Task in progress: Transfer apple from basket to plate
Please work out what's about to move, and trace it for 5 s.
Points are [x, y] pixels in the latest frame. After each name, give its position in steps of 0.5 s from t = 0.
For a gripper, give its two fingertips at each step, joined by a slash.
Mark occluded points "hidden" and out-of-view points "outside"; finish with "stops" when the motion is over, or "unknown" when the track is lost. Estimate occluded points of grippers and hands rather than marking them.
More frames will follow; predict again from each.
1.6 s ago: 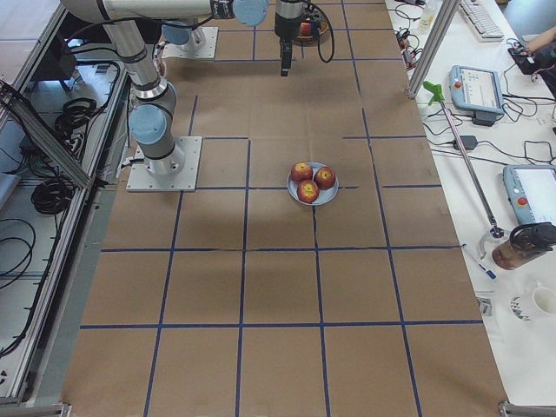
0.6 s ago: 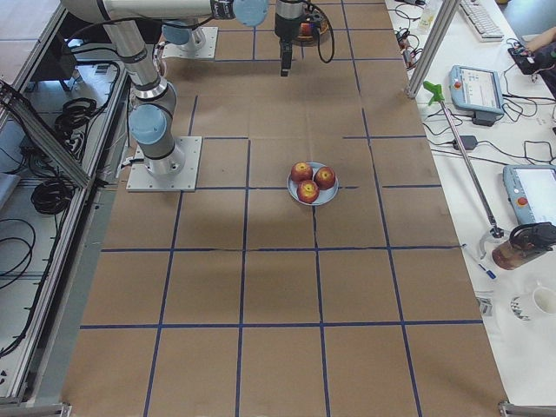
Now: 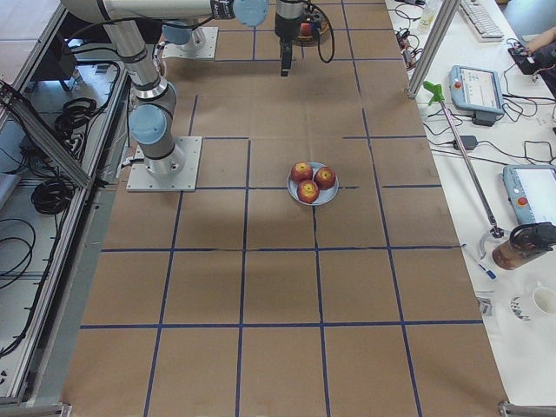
red-yellow apple: [305, 30] [305, 30] [305, 30] [305, 30] hidden hidden hidden hidden hidden [308, 59] [307, 71]
right gripper: outside outside outside [308, 34]/[303, 26] [307, 31]/[303, 23] [306, 28]/[303, 20] [306, 25]/[302, 17] [307, 35]/[303, 27] [309, 49]/[305, 40] [310, 62]/[307, 54] [309, 75]/[306, 67]

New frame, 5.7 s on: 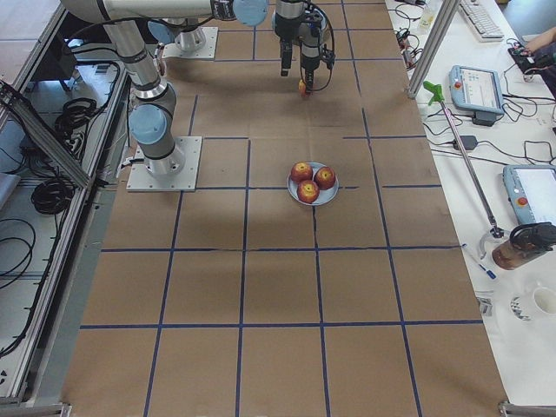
left gripper: [284, 76]/[284, 66] [284, 76]/[284, 66] [287, 75]/[287, 65] [293, 74]/[292, 65] [298, 73]/[298, 64] [305, 72]/[304, 63] [308, 77]/[307, 68] [308, 86]/[307, 76] [308, 94]/[307, 84] stops

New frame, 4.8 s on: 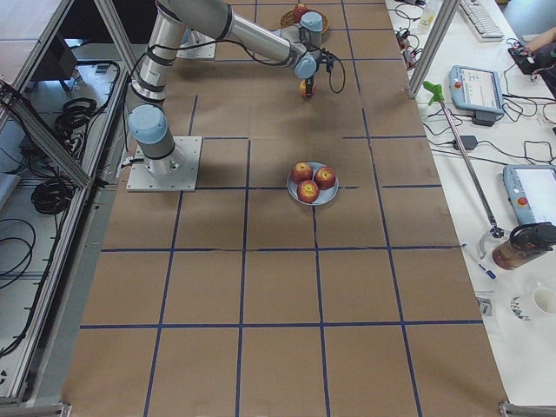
red-yellow apple: [307, 89] [309, 92] [312, 95] [314, 106] [311, 153] [312, 163] [313, 172] stops
left gripper: [309, 95]/[308, 85] [314, 98]/[309, 88] [318, 101]/[311, 91] [321, 112]/[311, 102] [320, 161]/[308, 150] [321, 171]/[309, 159] [322, 181]/[310, 168] [324, 179]/[311, 165] [325, 178]/[312, 162] [320, 148]/[309, 131] [313, 110]/[306, 93]

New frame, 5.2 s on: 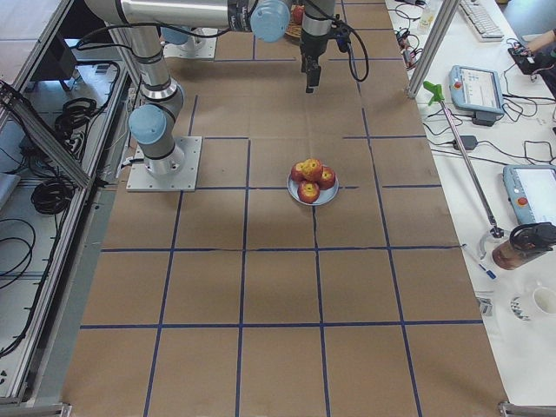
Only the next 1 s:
left gripper: [309, 92]/[304, 74] [296, 84]/[293, 70] [282, 76]/[282, 66]

